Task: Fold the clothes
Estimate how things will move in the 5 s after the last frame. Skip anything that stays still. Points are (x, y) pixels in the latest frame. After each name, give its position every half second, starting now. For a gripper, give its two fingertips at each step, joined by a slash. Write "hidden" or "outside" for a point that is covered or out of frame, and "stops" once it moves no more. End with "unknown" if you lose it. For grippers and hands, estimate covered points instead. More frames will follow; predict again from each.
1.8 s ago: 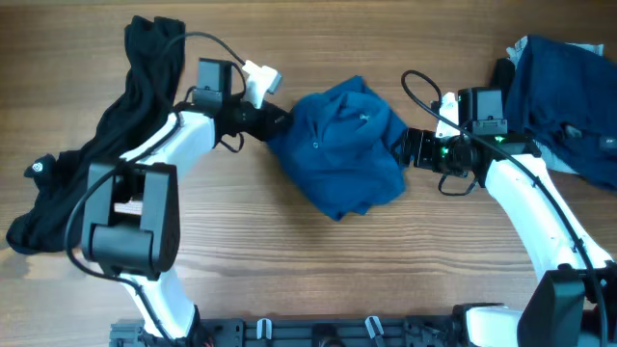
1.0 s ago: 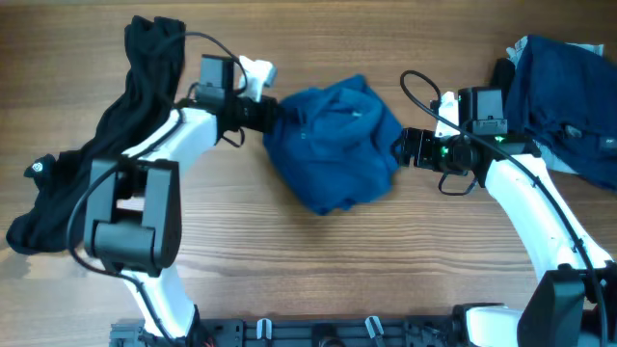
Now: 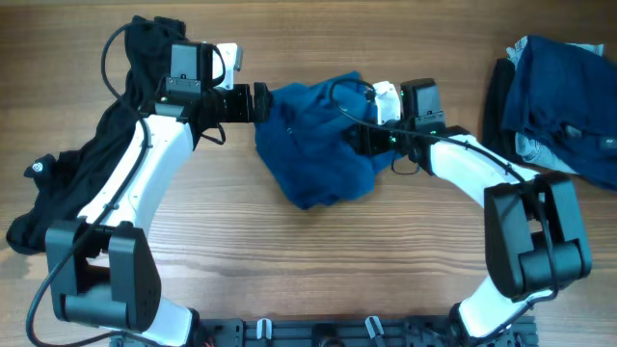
blue polo shirt: (327, 139) (334, 135) (341, 131) (338, 133) (336, 134) (336, 134) (336, 134) (338, 137) (341, 138) (341, 138) (323, 142)
robot's left gripper: (227, 98)/(269, 99) (227, 101)/(269, 101) (224, 105)/(266, 105) (225, 72)/(267, 78) (262, 85)/(283, 92) (279, 85)/(280, 85) (278, 84)/(278, 84) (276, 84)/(276, 84) (244, 81)/(283, 92) (239, 121)/(279, 123) (239, 124)/(279, 126)
robot's right gripper: (344, 135)/(365, 128) (344, 129)/(344, 129) (400, 89)/(400, 89) (384, 121)/(420, 127) (361, 134)/(395, 135) (366, 141)/(392, 144) (347, 166)/(354, 168) (370, 184)/(371, 184) (385, 106)/(427, 105) (368, 121)/(399, 113) (354, 144)/(378, 153)

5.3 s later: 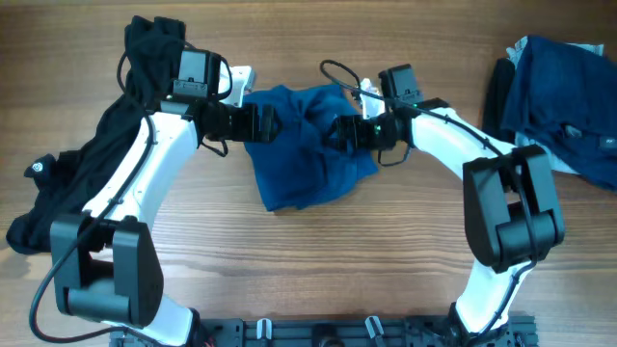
blue polo shirt: (308, 145) (322, 141) (379, 90) (474, 38) (577, 5) (576, 26) (569, 58) (569, 70) (569, 83) (567, 90) (565, 91)
robot's left gripper: (239, 124)/(279, 126) (239, 123)/(279, 125) (239, 115)/(279, 118) (239, 115)/(279, 118) (239, 115)/(279, 118) (239, 114)/(279, 117) (240, 110)/(279, 114) (240, 106)/(280, 110) (240, 107)/(280, 110) (239, 106)/(278, 110) (236, 98)/(277, 102)
robot's right gripper: (327, 141)/(359, 141) (349, 140)/(350, 140) (397, 68)/(399, 67) outside outside outside outside (602, 105)/outside (576, 40)/(615, 69) (565, 43)/(614, 48) (550, 59)/(592, 65)

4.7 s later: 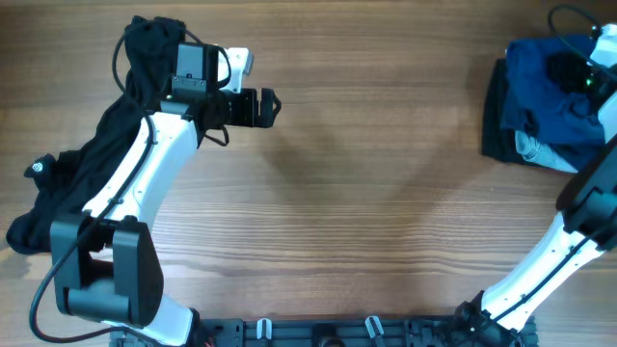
robot's left gripper: (236, 101)/(277, 105) (236, 94)/(277, 99) (200, 80)/(247, 81) (152, 115)/(203, 106) (137, 139)/(194, 132) (137, 139)/(195, 133) (131, 139)/(191, 144) (155, 164)/(207, 169) (161, 175)/(211, 180) (167, 185)/(214, 186) (167, 185)/(213, 186)
robot's right gripper: (550, 60)/(594, 66) (558, 56)/(603, 62) (588, 1)/outside (478, 40)/(520, 35) (544, 58)/outside (542, 53)/(615, 54) (522, 48)/(582, 54) (504, 58)/(554, 66) (500, 61)/(549, 70) stops

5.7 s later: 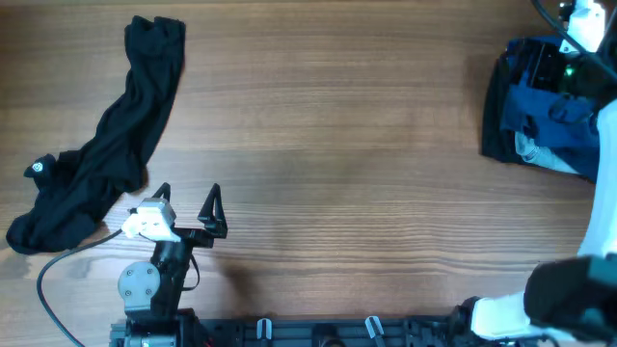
robot's right gripper: (502, 58)/(553, 66) (465, 54)/(536, 31) (429, 163)/(481, 148) (428, 179)/(474, 174) (432, 180)/(479, 175) stops

